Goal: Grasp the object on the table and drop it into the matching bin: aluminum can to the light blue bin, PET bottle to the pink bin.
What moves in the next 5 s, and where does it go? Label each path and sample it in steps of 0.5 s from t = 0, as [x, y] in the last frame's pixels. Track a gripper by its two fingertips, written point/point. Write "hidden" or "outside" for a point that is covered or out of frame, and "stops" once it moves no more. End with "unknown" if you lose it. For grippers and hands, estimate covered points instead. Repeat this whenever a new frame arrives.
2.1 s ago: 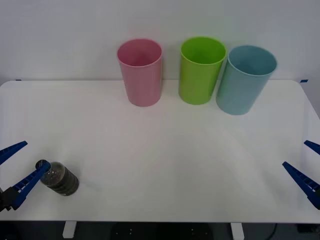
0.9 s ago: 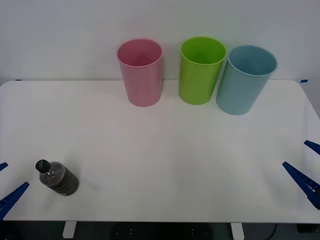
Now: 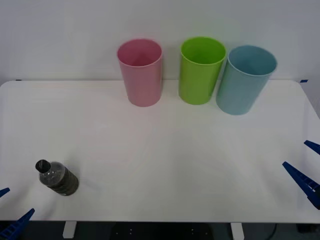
PET bottle with black cap: [59, 179] [59, 179] [59, 179] [59, 179] [59, 179] [59, 179] [52, 173] [37, 147] [42, 108] [47, 69] [62, 41]
robot's left gripper: [30, 209]/[6, 190] [49, 202]/[28, 184] [61, 191]/[41, 174] [75, 184]/[55, 167] [77, 183]/[58, 166] [70, 177]/[64, 171] [65, 171]/[61, 168] [44, 146]/[38, 144] [41, 113]/[36, 111] [51, 67]/[46, 66] [74, 35]/[69, 35]

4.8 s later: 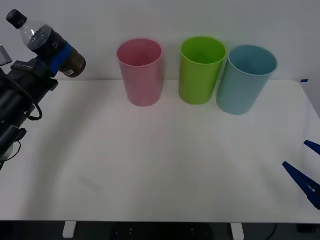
PET bottle with black cap: [50, 46] [81, 34] [112, 21] [123, 38] [135, 55] [143, 70] [138, 77] [143, 76] stops
robot's left gripper: [63, 44]/[58, 44] [95, 27]/[90, 27] [120, 20]/[115, 19] [138, 17]/[133, 15] [146, 17]/[135, 13] [154, 18]/[128, 12] [139, 20]/[115, 18] [108, 36]/[87, 33] [76, 58]/[57, 53] [47, 82]/[27, 73] [22, 118]/outside

